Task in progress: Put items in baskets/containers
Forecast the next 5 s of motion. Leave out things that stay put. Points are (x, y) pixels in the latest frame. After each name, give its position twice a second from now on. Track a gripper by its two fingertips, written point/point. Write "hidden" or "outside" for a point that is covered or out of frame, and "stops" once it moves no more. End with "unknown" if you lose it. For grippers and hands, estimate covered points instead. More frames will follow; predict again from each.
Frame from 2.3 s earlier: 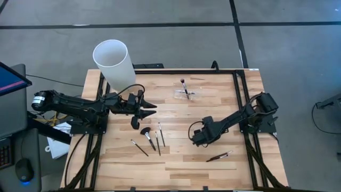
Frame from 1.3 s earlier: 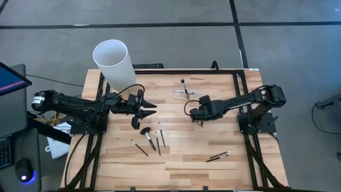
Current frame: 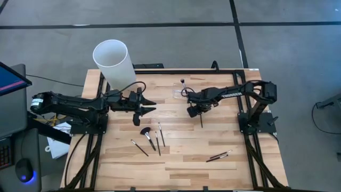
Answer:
thin makeup brush: (201, 117) (201, 117) (204, 117) (206, 118) (204, 104) (204, 87) (201, 89) (198, 90) (195, 91) stops
robot's left gripper: (157, 104)/(156, 108) (157, 105)/(156, 108) (157, 105)/(156, 109) (156, 105)/(156, 109) (156, 103)/(156, 106) (155, 97)/(156, 101) (155, 95)/(155, 99) (155, 94)/(155, 98) (155, 95)/(155, 99) (155, 98)/(156, 102) (155, 98)/(156, 102)
robot's right gripper: (198, 112)/(201, 111) (200, 114)/(202, 113) (203, 114)/(203, 114) (201, 115)/(202, 115) (203, 98)/(204, 98) (204, 82)/(204, 82) (199, 82)/(199, 82) (197, 86)/(197, 86) (196, 87)/(197, 86) (199, 94)/(200, 93) (189, 90)/(191, 89)

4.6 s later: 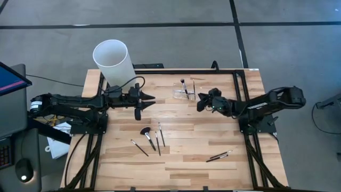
robot's right gripper: (198, 94)/(199, 94) (188, 85)/(189, 85) (192, 97)/(193, 96) (185, 91)/(186, 90) (186, 89)/(187, 88) (186, 104)/(187, 103) (185, 79)/(186, 78) (187, 83)/(188, 81) (181, 88)/(182, 86) (182, 76)/(183, 74) (183, 83)/(184, 82)

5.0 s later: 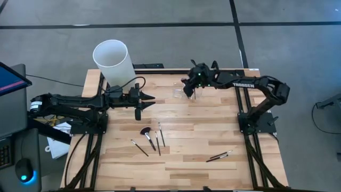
robot's left gripper: (155, 99)/(155, 102) (155, 98)/(156, 102) (155, 98)/(156, 102) (155, 98)/(156, 102) (155, 98)/(156, 102) (156, 103)/(156, 107) (156, 113)/(155, 117) (155, 118)/(155, 121) (156, 115)/(155, 119) (156, 115)/(155, 119) (155, 120)/(154, 124)
robot's right gripper: (183, 83)/(184, 82) (186, 80)/(187, 79) (184, 78)/(185, 77) (184, 79)/(185, 77) (191, 102)/(192, 101) (200, 131)/(202, 129) (216, 156)/(218, 155) (224, 158)/(227, 157) (226, 154)/(229, 152) (227, 152)/(228, 149) (225, 154)/(226, 152)

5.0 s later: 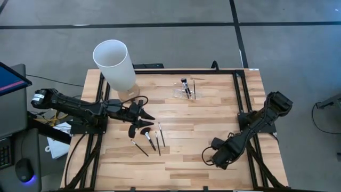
robot's left gripper: (155, 120)/(154, 124) (155, 121)/(154, 125) (148, 114)/(146, 118) (141, 114)/(140, 118) (157, 119)/(157, 122) (155, 118)/(156, 122) (155, 119)/(156, 122) (167, 121)/(169, 123) (169, 128)/(172, 129) (168, 127)/(171, 128) (162, 127)/(166, 127)
robot's right gripper: (225, 154)/(226, 152) (203, 150)/(204, 148) (181, 140)/(183, 138) (184, 130)/(186, 128) (200, 126)/(201, 124) (200, 126)/(202, 124) (207, 124)/(208, 122) (212, 120)/(213, 117) stops

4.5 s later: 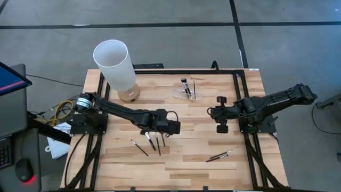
robot's left gripper: (168, 127)/(171, 128) (162, 127)/(166, 127) (159, 127)/(163, 127) (158, 130)/(161, 129) (158, 130)/(162, 129) (158, 129)/(162, 129) (159, 129)/(161, 129) (159, 130)/(161, 130) (159, 130)/(160, 130) (166, 117)/(166, 117) (175, 106)/(175, 106)
robot's right gripper: (211, 117)/(211, 114) (212, 118)/(212, 116) (213, 122)/(212, 119) (213, 125)/(213, 122) (213, 125)/(213, 122) (213, 125)/(213, 122) (213, 126)/(213, 123) (213, 126)/(213, 123) (213, 126)/(213, 124) (213, 126)/(213, 124) (205, 125)/(205, 122)

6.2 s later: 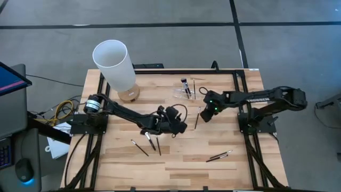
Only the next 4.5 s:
thin makeup brush: (197, 118) (198, 118) (198, 118) (197, 118) (196, 118) (196, 119) hidden (190, 97) (193, 90) (196, 85)
robot's left gripper: (178, 111)/(181, 113) (183, 104)/(185, 107) (170, 108)/(171, 112) (161, 118)/(161, 122) (157, 119)/(157, 123) stops
robot's right gripper: (203, 115)/(205, 114) (201, 114)/(203, 112) (196, 116)/(199, 116) (194, 118)/(197, 118) (195, 121)/(198, 120) (196, 121)/(196, 121) (194, 120)/(194, 120) (188, 101)/(188, 101) (195, 85)/(195, 85) (196, 88)/(196, 88)

